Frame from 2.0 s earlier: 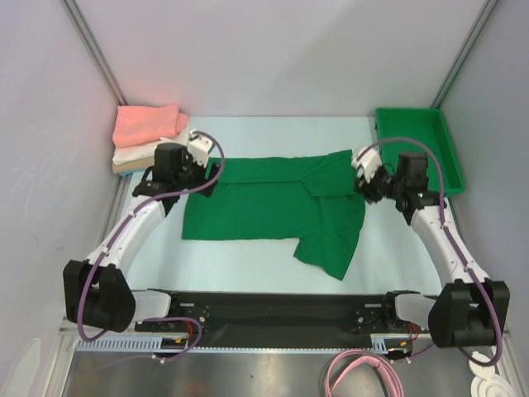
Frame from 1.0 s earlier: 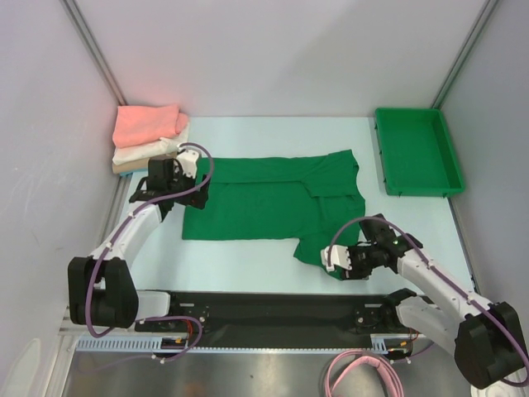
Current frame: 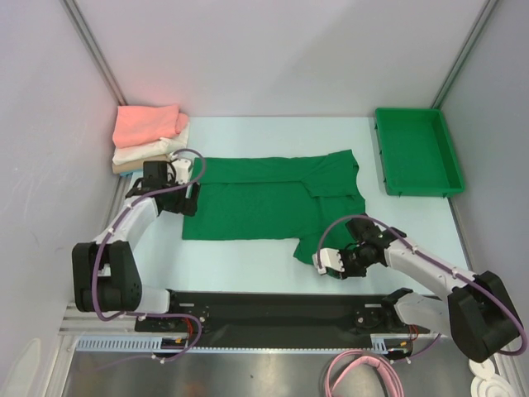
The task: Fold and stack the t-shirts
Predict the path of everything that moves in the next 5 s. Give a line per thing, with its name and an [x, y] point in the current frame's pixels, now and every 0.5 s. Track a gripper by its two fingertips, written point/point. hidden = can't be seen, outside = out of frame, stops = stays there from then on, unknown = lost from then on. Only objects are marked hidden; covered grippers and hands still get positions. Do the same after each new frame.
green t-shirt: [282, 204] [282, 204] [282, 204] [282, 204] [280, 199] [279, 192] [279, 186] [279, 181] stops
robot's left gripper: [173, 203]/[196, 209] [172, 226]/[188, 231] [180, 235]/[191, 238] [186, 238]/[186, 238] [182, 230]/[182, 230] [181, 211]/[181, 211] [188, 190]/[188, 190] [187, 183]/[194, 186] [203, 192]/[208, 194] [202, 199]/[207, 201] [201, 199]/[205, 201]
robot's right gripper: [340, 275]/[340, 274] [346, 272]/[346, 272] [346, 272]/[346, 272] [348, 270]/[348, 270] [353, 243]/[353, 243] [349, 212]/[349, 212] [347, 174]/[347, 174] [343, 160]/[350, 152] [323, 173]/[328, 167] [314, 179]/[319, 173] [313, 185]/[318, 178]

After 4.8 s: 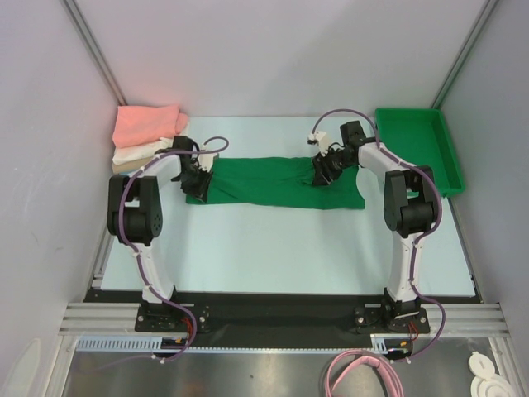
robot's left gripper: [202, 199]/[206, 201] [200, 198]/[204, 200] [199, 197]/[203, 198] [199, 197]/[203, 198] [195, 193]/[202, 196] [194, 195]/[200, 198] [190, 199]/[199, 204] [192, 204]/[192, 204] [193, 219]/[193, 219] [192, 226]/[192, 226] [195, 234]/[195, 234]
robot's right gripper: [313, 184]/[318, 178] [314, 187]/[318, 180] [314, 184]/[315, 183] [299, 156]/[306, 149] [320, 163]/[336, 155] [341, 194]/[349, 191] [346, 203]/[355, 198] [347, 206]/[357, 202] [350, 188]/[362, 183] [348, 170]/[359, 167] [343, 158]/[343, 158]

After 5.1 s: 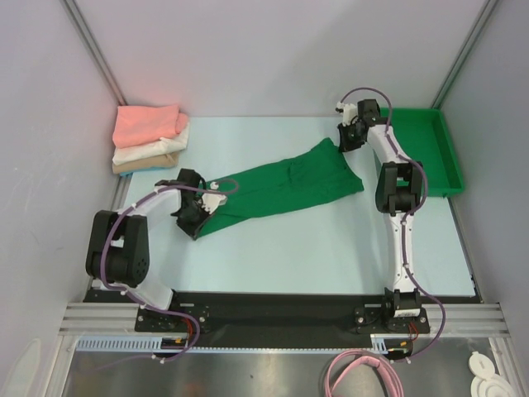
green t-shirt: [283, 187] [284, 184] [284, 184] [284, 184] [284, 184] [284, 184] [282, 184] [280, 188] [292, 209] [299, 217] [299, 217]
robot's left gripper: [196, 238]/[196, 238] [209, 250]/[210, 250] [206, 253]/[210, 259] [205, 247]/[208, 253] [207, 250]/[208, 251] [207, 251]/[207, 251] [211, 254]/[211, 254] [231, 269]/[231, 269] [290, 297]/[290, 297] [324, 271]/[321, 286] [265, 158]/[273, 161]
robot's right gripper: [341, 151]/[341, 151] [334, 138]/[337, 137] [346, 138]/[354, 136] [345, 178]/[352, 177] [347, 178]/[354, 179] [344, 174]/[352, 175] [348, 170]/[348, 170] [343, 152]/[343, 152] [338, 147]/[338, 147] [335, 149]/[343, 148] [353, 158]/[364, 157]

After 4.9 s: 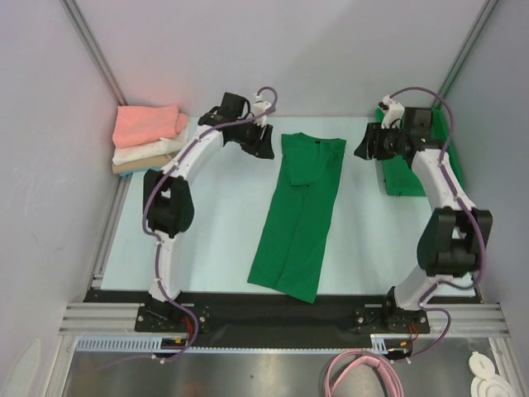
green t-shirt: [299, 217] [299, 217] [299, 217] [299, 217] [291, 207] [285, 202] stops
robot's left gripper: [268, 154]/[276, 158] [277, 159]/[284, 160] [280, 162]/[285, 162] [285, 164]/[285, 164] [269, 156]/[269, 156] [259, 153]/[261, 153] [241, 166]/[251, 165] [230, 240]/[239, 238] [243, 254]/[252, 254] [246, 260]/[253, 260] [248, 262]/[251, 262]
robot's right gripper: [355, 153]/[366, 152] [348, 180]/[359, 178] [350, 181]/[360, 178] [353, 180]/[363, 178] [354, 180]/[364, 178] [355, 180]/[366, 177] [368, 185]/[377, 192] [332, 233]/[339, 240] [322, 257]/[329, 263] [311, 266]/[318, 270] [309, 270]/[313, 272]

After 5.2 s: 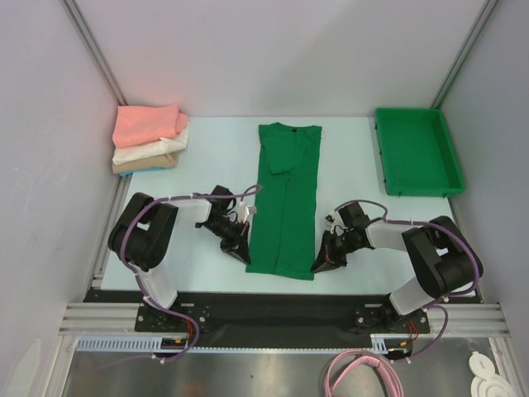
green t-shirt: [285, 202] [286, 189] [287, 180] [286, 174] [287, 171] [288, 170] [288, 170] [288, 170] [288, 170] [288, 176] [287, 181]
robot's left gripper: [250, 263]/[250, 263] [250, 242]/[250, 242] [256, 211]/[256, 211] [257, 181]/[257, 181] [259, 165]/[263, 165] [246, 201]/[255, 200] [249, 210]/[258, 208] [257, 209]/[257, 209] [258, 209]/[258, 209] [254, 198]/[254, 198] [256, 205]/[256, 205]
robot's right gripper: [312, 270]/[312, 270] [318, 241]/[318, 241] [319, 208]/[319, 208] [316, 196]/[316, 196] [314, 175]/[317, 174] [315, 193]/[324, 192] [308, 218]/[316, 219] [308, 218]/[313, 219] [315, 214]/[315, 214] [324, 198]/[324, 198] [327, 205]/[327, 205]

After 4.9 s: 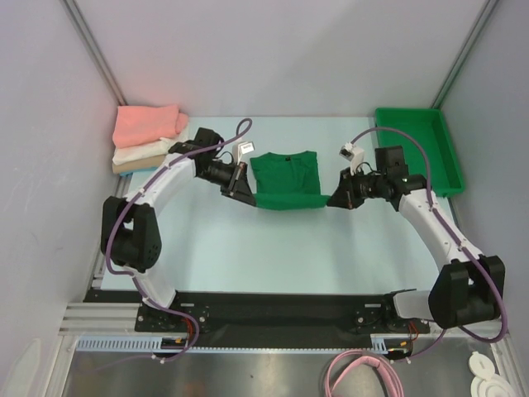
green t-shirt: [288, 181] [286, 180] [285, 177] [285, 176] [286, 176] [275, 174] [238, 162] [203, 139] [174, 110] [157, 101] [145, 112]
robot's left gripper: [256, 204]/[256, 204] [256, 175]/[256, 175] [245, 159]/[252, 158] [246, 174]/[252, 170] [262, 173]/[266, 169] [262, 175]/[262, 175] [218, 154]/[218, 154] [188, 123]/[188, 123] [168, 94]/[168, 94] [149, 85]/[149, 85] [136, 105]/[136, 105]
robot's right gripper: [328, 203]/[328, 203] [321, 180]/[321, 180] [315, 169]/[321, 168] [305, 178]/[310, 177] [306, 178]/[311, 177] [313, 180]/[319, 178] [330, 180]/[338, 176] [336, 183]/[344, 180] [339, 183]/[346, 179] [341, 183]/[348, 179] [343, 182]/[351, 180]

